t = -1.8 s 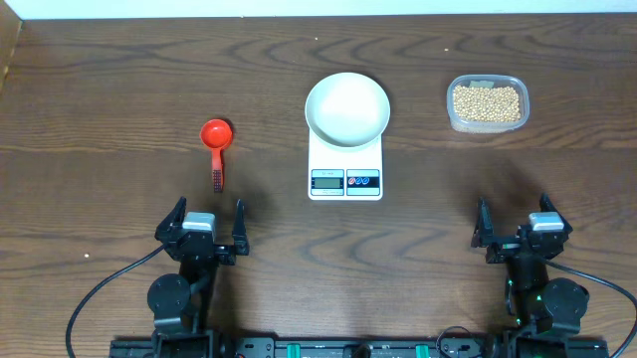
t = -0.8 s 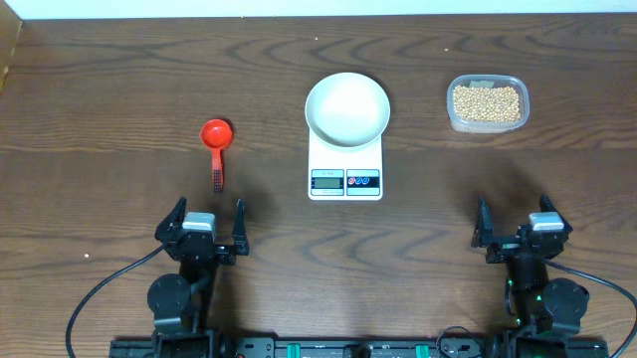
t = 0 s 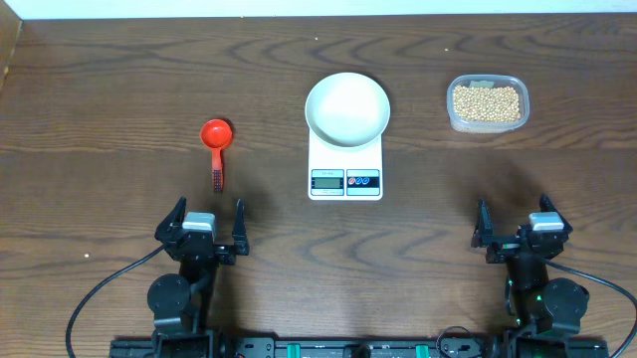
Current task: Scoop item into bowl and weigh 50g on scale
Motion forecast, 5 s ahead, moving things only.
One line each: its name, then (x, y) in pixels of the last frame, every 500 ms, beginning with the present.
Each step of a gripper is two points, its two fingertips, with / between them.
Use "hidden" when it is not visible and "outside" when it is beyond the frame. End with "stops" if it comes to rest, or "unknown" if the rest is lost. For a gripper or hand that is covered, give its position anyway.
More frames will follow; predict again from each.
robot's left gripper: (187, 199)/(240, 204) (187, 199)/(240, 204) (187, 199)/(240, 204) (187, 199)/(240, 204) (187, 199)/(240, 204) (187, 199)/(240, 204) (188, 199)/(240, 204) (187, 194)/(239, 199) (178, 148)/(231, 152) (170, 93)/(223, 95) (174, 109)/(220, 106)

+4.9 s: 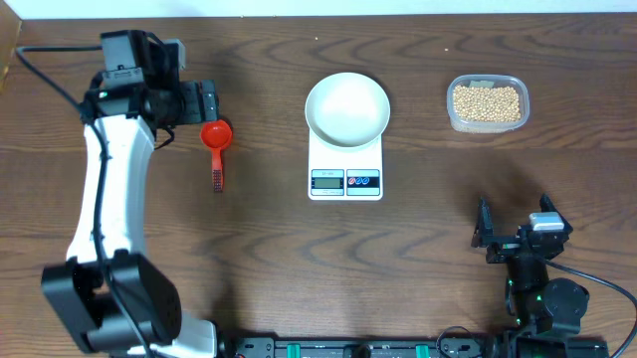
red measuring scoop: (216, 148) (215, 148) (213, 147) (209, 144) (198, 106) (237, 106) (280, 110) (319, 111) (326, 101) (323, 105) (326, 110)
robot's left gripper: (170, 103)/(217, 100) (180, 132)/(214, 129) (197, 143)/(210, 141) (202, 137)/(203, 136) (179, 102)/(180, 101) (231, 121)/(232, 119) (282, 129)/(282, 128) (301, 116)/(301, 114) (307, 108)/(307, 106) (304, 115)/(305, 113) (311, 123)/(311, 121)
robot's right gripper: (482, 200)/(539, 197) (481, 200)/(539, 197) (482, 200)/(539, 197) (482, 200)/(539, 197) (482, 200)/(539, 197) (482, 200)/(539, 197) (469, 200)/(525, 187) (451, 177)/(489, 151) (385, 118)/(404, 95) (354, 112)/(365, 103) (337, 122)/(341, 119)

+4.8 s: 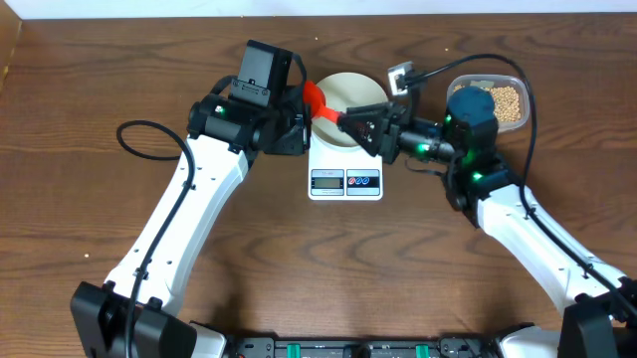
red measuring scoop: (325, 108) (327, 112) (335, 110) (363, 100) (376, 95) (372, 93) (368, 88) (366, 82) (370, 82) (358, 87) (354, 88)
robot's left gripper: (310, 120)/(310, 118) (312, 123)/(312, 122) (307, 154)/(310, 107) (291, 130)/(326, 103) (276, 113)/(313, 89) (280, 113)/(319, 91) (308, 102)/(328, 92) (313, 94)/(333, 86) (322, 97)/(342, 90) (325, 94)/(343, 88) (329, 84)/(331, 83)
robot's right gripper: (338, 121)/(345, 116) (338, 121)/(339, 120) (348, 114)/(348, 114) (393, 98)/(393, 98) (395, 95)/(395, 95) (394, 94)/(394, 94) (390, 90)/(390, 90) (390, 88)/(390, 88) (394, 86)/(394, 86) (375, 95)/(375, 95) (374, 95)/(375, 95)

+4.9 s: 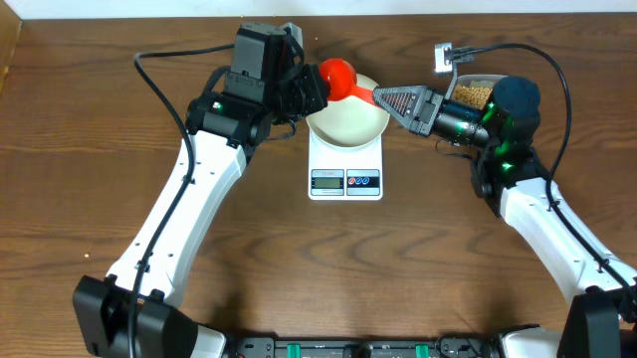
red measuring scoop: (353, 87) (358, 88) (360, 88) (361, 87) (382, 85) (432, 78) (468, 75) (482, 76) (489, 78) stops
robot's left gripper: (328, 86)/(329, 85) (335, 84)/(336, 84) (334, 84)/(336, 83) (334, 84)/(335, 84) (321, 89)/(347, 78) (288, 115)/(322, 113) (278, 170)/(302, 168) (333, 179)/(334, 180) (353, 183)/(354, 184) stops
robot's right gripper: (375, 94)/(375, 94) (371, 97)/(374, 97) (372, 98)/(374, 98) (374, 97)/(374, 97) (393, 88)/(393, 88) (436, 91)/(436, 91) (484, 74)/(484, 74) (489, 79)/(489, 79) stops

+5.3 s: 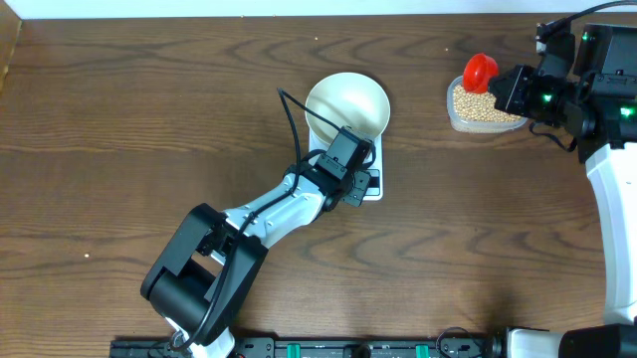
red measuring scoop: (490, 79) (490, 79) (490, 79) (491, 79) (491, 80) (491, 80) (490, 79) (488, 79) (492, 77) (498, 85) (506, 93)
robot's left gripper: (353, 177)/(354, 177) (351, 175)/(352, 176) (352, 176)/(353, 177) (355, 177)/(356, 177) (353, 180)/(354, 181) (352, 180)/(353, 181) (334, 184)/(336, 185) (314, 145)/(316, 145) (279, 110)/(281, 110) (289, 112)/(291, 112) (299, 126)/(301, 126)
robot's right gripper: (491, 83)/(491, 83) (491, 83)/(491, 83) (491, 83)/(491, 83) (492, 83)/(492, 83) (492, 83)/(492, 83) (492, 83)/(492, 83) (492, 83)/(492, 83) (489, 83)/(489, 83) (493, 79)/(493, 79) (498, 89)/(498, 89) (501, 103)/(501, 103)

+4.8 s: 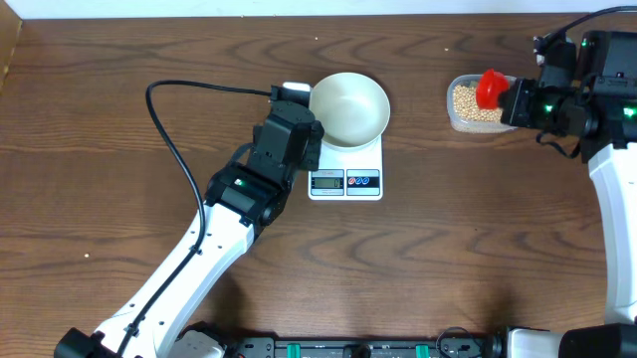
red measuring scoop: (501, 93) (514, 92) (523, 92) (527, 95) (528, 95) (526, 91) (520, 92) (508, 98) (495, 103) (492, 104) (490, 105)
robot's left gripper: (298, 124)/(300, 124) (300, 126)/(301, 126) (310, 136)/(312, 136) (309, 179)/(310, 179) (294, 171)/(327, 180) (286, 170)/(335, 182) stops
robot's right gripper: (501, 99)/(501, 99) (517, 103)/(517, 103) (519, 97)/(519, 97) (531, 99)/(531, 99) (531, 99)/(531, 99) (530, 97)/(530, 97) (522, 94)/(522, 94) (506, 106)/(506, 106) (490, 110)/(490, 110) (505, 110)/(505, 110) (491, 113)/(491, 113)

